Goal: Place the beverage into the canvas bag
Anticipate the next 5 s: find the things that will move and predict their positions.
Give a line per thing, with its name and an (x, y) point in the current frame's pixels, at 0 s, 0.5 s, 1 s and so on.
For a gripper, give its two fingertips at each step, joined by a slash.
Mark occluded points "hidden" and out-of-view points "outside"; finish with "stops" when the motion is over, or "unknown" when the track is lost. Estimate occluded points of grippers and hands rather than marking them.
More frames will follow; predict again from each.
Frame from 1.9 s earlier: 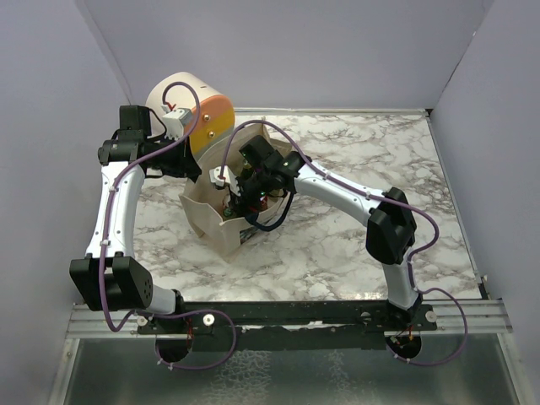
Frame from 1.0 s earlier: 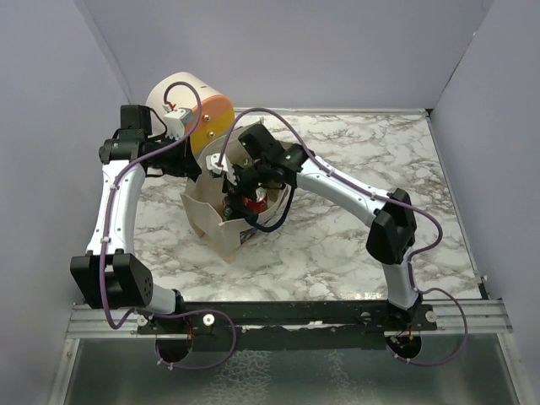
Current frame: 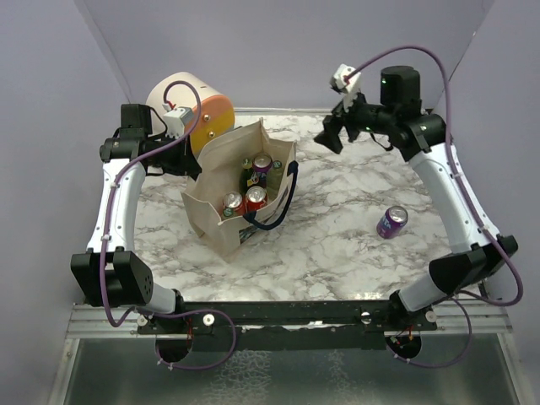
purple soda can: (391, 222) (391, 222) (391, 222) (391, 222) (370, 168) (304, 149) (234, 168) (218, 192) (215, 202) hidden hidden
right gripper: (338, 154)/(316, 139) (384, 210)/(400, 202) (387, 226)/(403, 219) (387, 226)/(403, 220) (371, 176)/(373, 163) (311, 158)/(306, 141) (244, 176)/(238, 159) (226, 200)/(217, 185) (222, 215)/(212, 201) (219, 223)/(207, 213) (216, 225)/(204, 218)

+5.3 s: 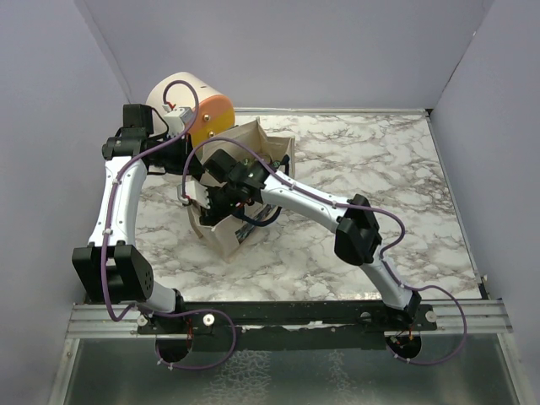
right gripper: (215, 225)/(202, 219) (213, 226)/(201, 220) (213, 226)/(200, 220) (213, 226)/(200, 220) (213, 226)/(200, 220) (213, 226)/(201, 220) (214, 226)/(201, 220) (216, 226)/(202, 219) (221, 225)/(208, 214) (225, 222)/(213, 210) (242, 200)/(229, 188)

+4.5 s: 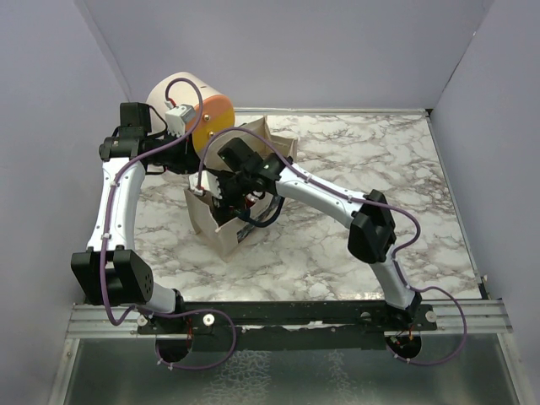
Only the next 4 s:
left gripper: (197, 177)/(203, 170) (198, 177)/(205, 170) (199, 178)/(206, 170) (198, 176)/(207, 167) (191, 168)/(209, 156) (177, 145)/(196, 122) (157, 130)/(173, 99) (149, 134)/(162, 102) (146, 141)/(157, 109)
right gripper: (224, 224)/(213, 211) (241, 201)/(228, 190) (259, 178)/(243, 168) (281, 157)/(262, 147) (317, 139)/(301, 125) (348, 128)/(336, 111) (365, 124)/(358, 104) (373, 126)/(368, 103) (380, 129)/(375, 105)

